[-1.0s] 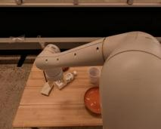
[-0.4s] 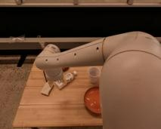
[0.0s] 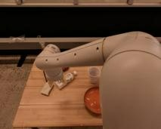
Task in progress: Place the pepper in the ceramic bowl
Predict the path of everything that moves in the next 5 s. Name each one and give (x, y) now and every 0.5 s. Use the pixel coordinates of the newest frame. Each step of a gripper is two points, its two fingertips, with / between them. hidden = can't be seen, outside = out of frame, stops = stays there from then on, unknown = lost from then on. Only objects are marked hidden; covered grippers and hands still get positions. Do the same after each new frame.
dark red pepper: (63, 70) (63, 70) (63, 70) (63, 70) hidden hidden hidden hidden hidden (60, 70) (66, 79)
robot's right gripper: (50, 86)/(66, 83) (50, 86)/(66, 83) (50, 82)/(65, 80) (52, 70)/(65, 69) (52, 68)/(64, 68) (54, 67)/(66, 67) (56, 69)/(67, 69) (59, 70)/(66, 71) (61, 70)/(62, 70) (59, 71)/(60, 71) (63, 79)/(64, 79)

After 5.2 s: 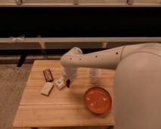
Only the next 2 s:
dark red pepper: (68, 83) (82, 90) (94, 97) (96, 100) (94, 100)
robot's right gripper: (67, 82)/(68, 82) (81, 89)/(82, 89) (90, 95)/(99, 99) (88, 94)/(105, 102) (87, 91)/(105, 98)

